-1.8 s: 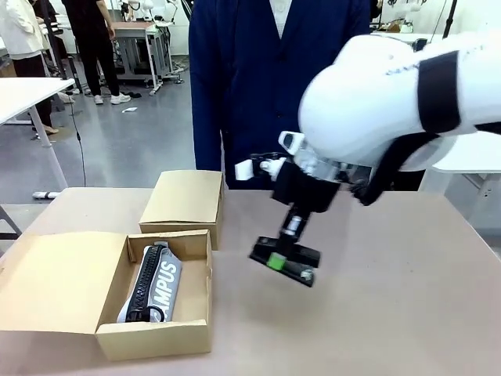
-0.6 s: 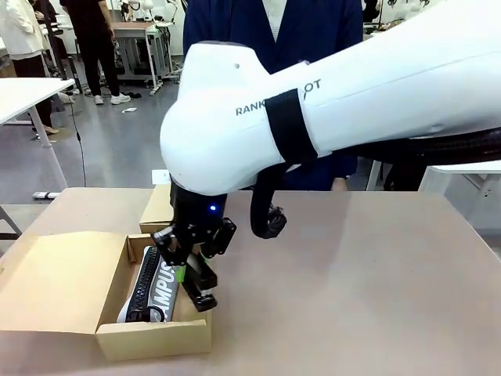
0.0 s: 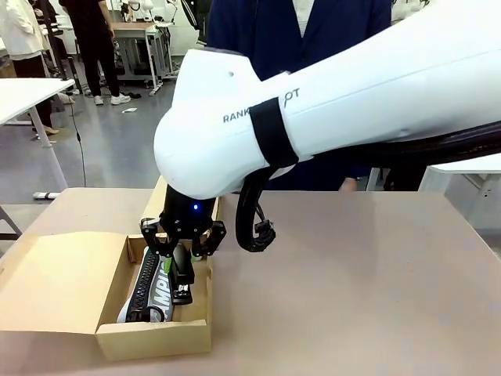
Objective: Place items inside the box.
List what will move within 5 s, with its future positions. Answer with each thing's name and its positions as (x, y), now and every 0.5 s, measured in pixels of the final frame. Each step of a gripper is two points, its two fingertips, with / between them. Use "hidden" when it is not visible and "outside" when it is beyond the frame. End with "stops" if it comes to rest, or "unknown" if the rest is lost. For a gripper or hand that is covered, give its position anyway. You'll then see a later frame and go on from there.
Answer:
black stapler: (181, 275) (185, 291) (187, 300) stops
robot's right gripper: (186, 269)/(167, 269) (196, 267)/(160, 266) (212, 267)/(164, 268) (287, 264)/(248, 258) (288, 264)/(250, 257) (288, 264)/(250, 257) (315, 255)/(282, 241) (436, 213)/(413, 176) outside outside outside

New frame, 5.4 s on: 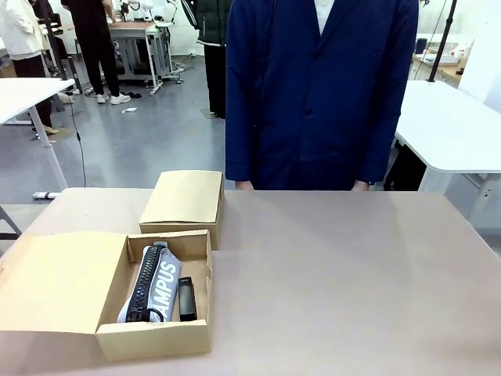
black stapler: (187, 300) (187, 300) (187, 300) (187, 300) (187, 300) (187, 300) (192, 299) (198, 299) stops
cardboard box with hinged lid: (117, 291) (117, 291) (117, 291) (117, 291) (117, 291) (117, 291) (123, 287) (129, 282) (141, 281) (159, 285) (178, 289)
grey CAMPUS pencil case: (153, 287) (153, 287) (153, 287) (153, 287) (153, 287) (153, 287) (158, 286) (164, 286) (168, 286) hidden hidden
robot's left gripper: outside (36, 166)/(27, 158) (33, 187)/(29, 175) outside outside outside/(11, 265) (18, 290)/(42, 262) (25, 258)/(48, 233) (57, 237)/(79, 213) (128, 219)/(138, 196) (184, 255)/(187, 231)

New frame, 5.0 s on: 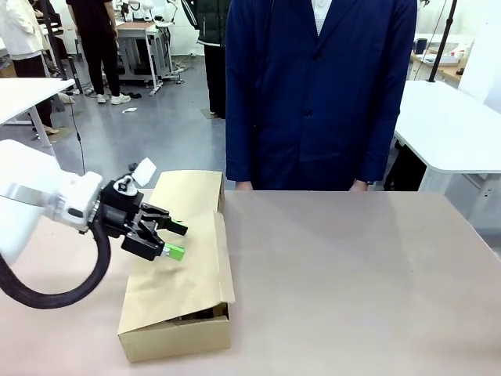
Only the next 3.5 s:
robot's left gripper: (184, 255)/(187, 231) (188, 251)/(188, 228) (193, 256)/(196, 226) (194, 272)/(200, 240) (168, 238)/(173, 217) (99, 191)/(106, 207) (84, 171)/(94, 201) (86, 172)/(96, 200)

